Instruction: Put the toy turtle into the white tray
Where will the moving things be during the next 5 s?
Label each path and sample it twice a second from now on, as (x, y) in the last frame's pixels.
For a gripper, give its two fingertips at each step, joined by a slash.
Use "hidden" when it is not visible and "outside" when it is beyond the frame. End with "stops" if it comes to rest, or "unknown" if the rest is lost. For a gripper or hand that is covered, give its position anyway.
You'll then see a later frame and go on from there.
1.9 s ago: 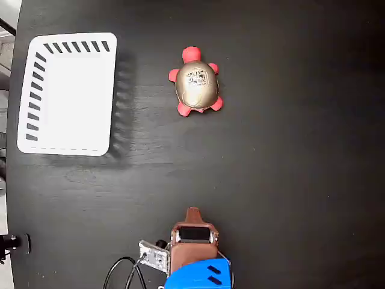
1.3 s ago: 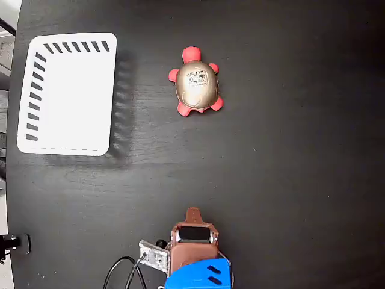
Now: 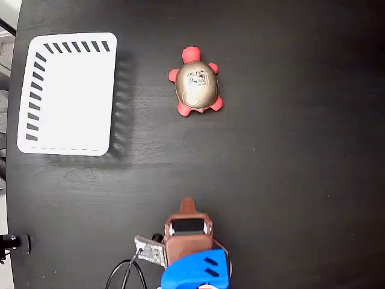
brown gripper on blue arm: (188, 197)/(188, 200) (196, 157)/(198, 159) (198, 109)/(203, 108) (186, 74)/(212, 94) (174, 72)/(217, 92) (165, 77)/(222, 90) (168, 77)/(222, 88) (170, 78)/(223, 86) (172, 78)/(221, 84) (178, 78)/(218, 84) (175, 78)/(211, 86)

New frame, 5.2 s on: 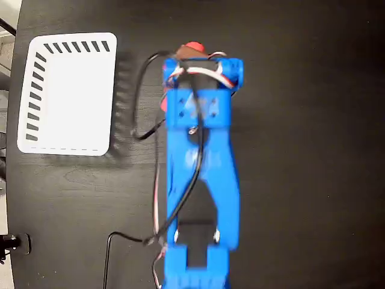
red toy turtle with gold shell: (188, 81) (138, 83) (88, 84) (56, 87) (62, 92) (66, 97) (71, 99) (74, 102) stops
brown gripper on blue arm: (170, 78)/(208, 87) (120, 81)/(158, 89) (70, 83)/(108, 90) (38, 86)/(76, 93) (43, 91)/(81, 98) (45, 94)/(84, 102) (38, 94)/(84, 106) (34, 90)/(83, 109) (46, 77)/(79, 103) (93, 86)/(102, 98) (192, 146)/(194, 151)

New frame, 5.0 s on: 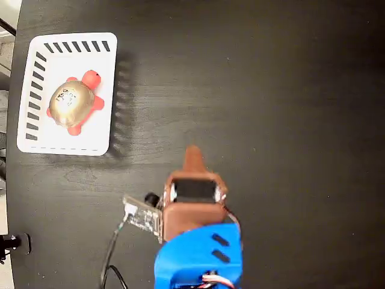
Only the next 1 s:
brown gripper on blue arm: (192, 146)/(194, 151) (187, 173)/(188, 177) (182, 197)/(183, 200)

